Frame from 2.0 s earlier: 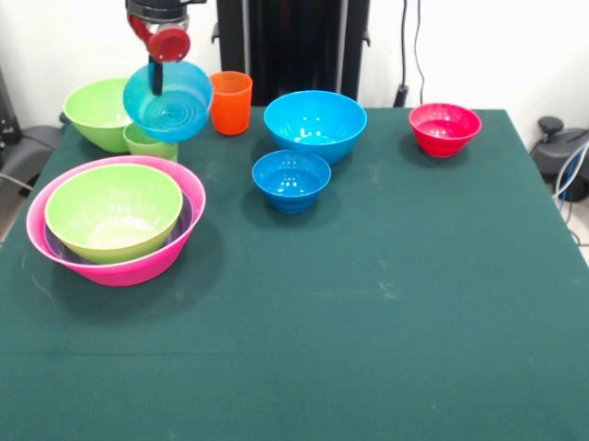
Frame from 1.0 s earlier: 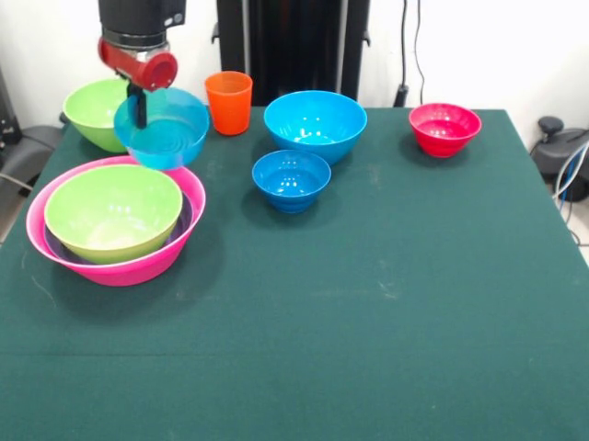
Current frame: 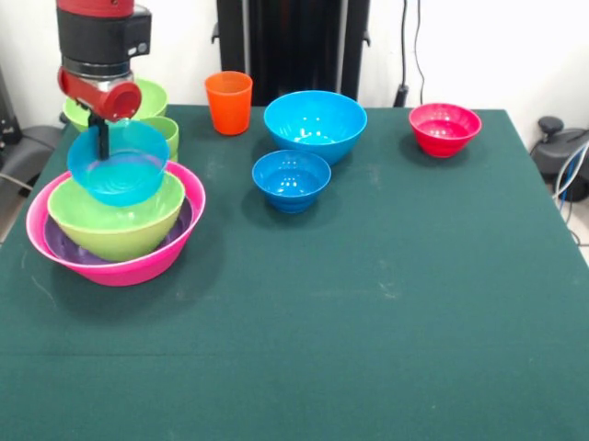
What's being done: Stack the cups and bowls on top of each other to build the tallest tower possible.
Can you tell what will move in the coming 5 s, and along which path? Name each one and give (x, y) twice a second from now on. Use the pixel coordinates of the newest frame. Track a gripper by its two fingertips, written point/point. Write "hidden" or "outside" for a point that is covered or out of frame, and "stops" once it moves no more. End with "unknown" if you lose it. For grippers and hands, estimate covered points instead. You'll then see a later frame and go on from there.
translucent blue bowl: (119, 163) (107, 169) (100, 172) (99, 166) (107, 138) (114, 107) (136, 112) (153, 122) (164, 128) (171, 130) (171, 132)
light green bowl: (116, 212) (115, 199) (111, 190) (112, 191) (121, 201) stops
purple bowl: (119, 229) (123, 215) (120, 206) (120, 205) (129, 214) stops
large pink bowl: (116, 220) (119, 211) (116, 204) (116, 202) (125, 208) stops
gripper: (97, 156)/(97, 156) (85, 163)/(85, 163) (81, 169)/(81, 169) (79, 156)/(79, 156) (84, 108)/(84, 108) (103, 94)/(103, 94) (122, 106)/(122, 106) (138, 120)/(138, 120) (146, 125)/(146, 125) (151, 127)/(151, 127) (150, 129)/(150, 129)

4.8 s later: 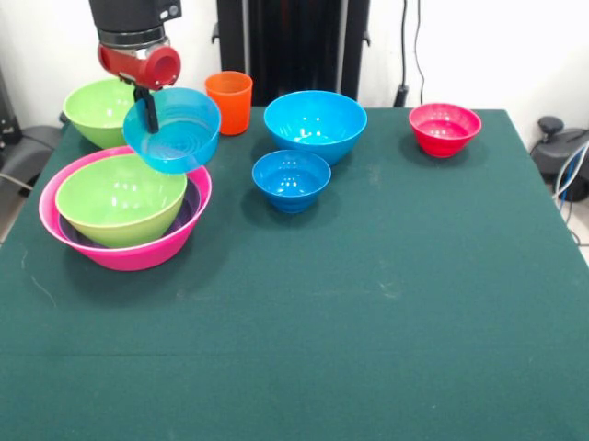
translucent blue bowl: (172, 130) (171, 133) (168, 135) (161, 137) (147, 138) (137, 139) (125, 138) (122, 177) (124, 203) stops
gripper: (151, 127)/(151, 127) (150, 131)/(150, 131) (147, 131)/(147, 131) (138, 133)/(138, 133) (118, 134)/(118, 134) (106, 134)/(106, 134) (95, 131)/(95, 131) (92, 133)/(71, 120) (90, 129)/(69, 116) (88, 122)/(67, 107) (119, 95)/(97, 80)

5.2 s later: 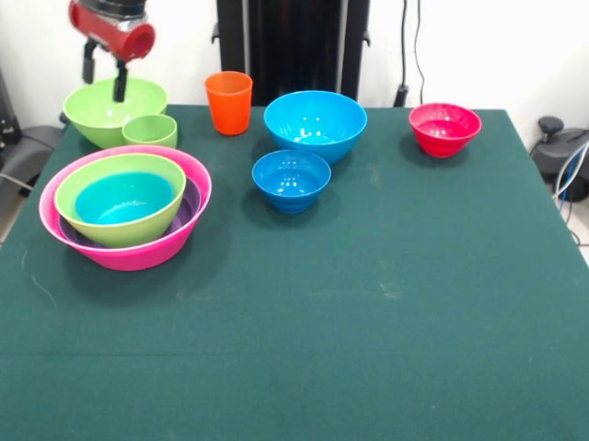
gripper: (134, 86)/(112, 72) (182, 62)/(161, 47) (211, 52)/(193, 37) (213, 36)/(199, 18) (213, 24)/(202, 5) (222, 28)/(213, 9) (247, 32)/(239, 14) (259, 41)/(252, 24) (258, 47)/(252, 30) (257, 50)/(251, 34) (259, 53)/(254, 37)

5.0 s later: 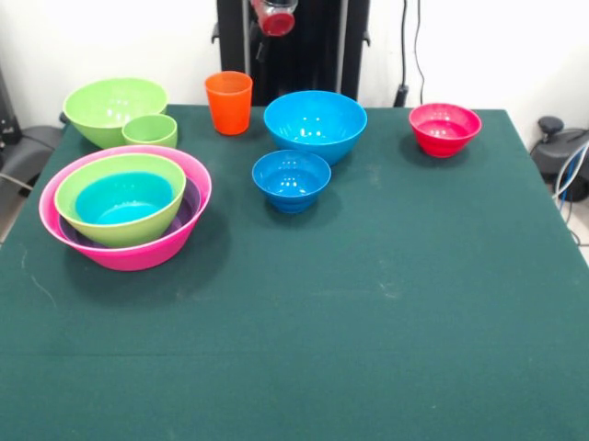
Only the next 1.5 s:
gripper: (259, 53)/(254, 37) (274, 59)/(267, 43) (289, 57)/(279, 44) (298, 48)/(284, 36)

